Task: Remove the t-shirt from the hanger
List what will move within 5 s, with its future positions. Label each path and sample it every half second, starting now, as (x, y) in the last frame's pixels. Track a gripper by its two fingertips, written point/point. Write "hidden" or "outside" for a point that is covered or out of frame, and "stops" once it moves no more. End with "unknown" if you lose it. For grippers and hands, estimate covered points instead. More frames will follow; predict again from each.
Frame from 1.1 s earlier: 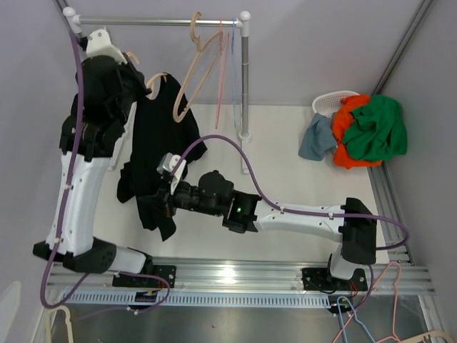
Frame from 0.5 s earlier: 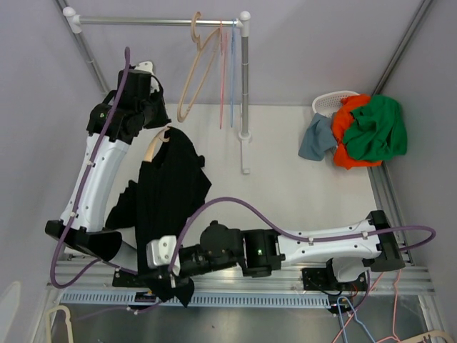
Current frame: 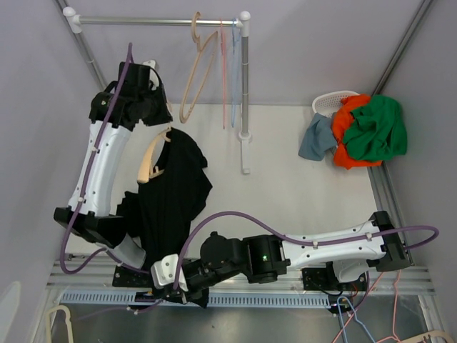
black t-shirt: (170, 207) (174, 212) (178, 212) (228, 167) (357, 81) (355, 117) stops
beige plastic hanger: (164, 153) (164, 159) (148, 182) (144, 175) (142, 166) (140, 122) (145, 109) (149, 91) (152, 70) (158, 54) (162, 61)
robot's left gripper: (171, 119)/(171, 119) (175, 126)/(175, 126) (149, 141)/(149, 141) (146, 140)/(146, 140) (142, 129)/(142, 129) (130, 83)/(130, 83) (138, 73)/(138, 73) (138, 52)/(138, 52) (141, 33)/(141, 33) (148, 18)/(148, 18) (155, 24)/(155, 24)
robot's right gripper: (155, 298)/(155, 298) (169, 275)/(169, 275) (200, 177)/(200, 177) (283, 70)/(283, 70) (431, 11)/(431, 11) (394, 120)/(394, 120) (371, 101)/(371, 101) (345, 122)/(353, 129) (354, 93)/(371, 107) (368, 86)/(386, 104) (360, 91)/(379, 108)

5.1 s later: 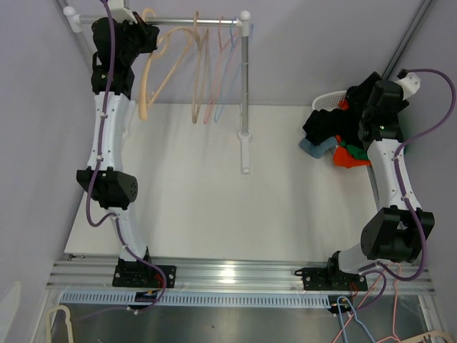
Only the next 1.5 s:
robot's left gripper: (158, 29)/(158, 29) (160, 40)/(167, 39) (114, 53)/(143, 45) (130, 157)/(154, 153)
robot's right gripper: (359, 90)/(378, 107) (354, 90)/(374, 107) (340, 83)/(365, 97) (323, 141)/(348, 155)

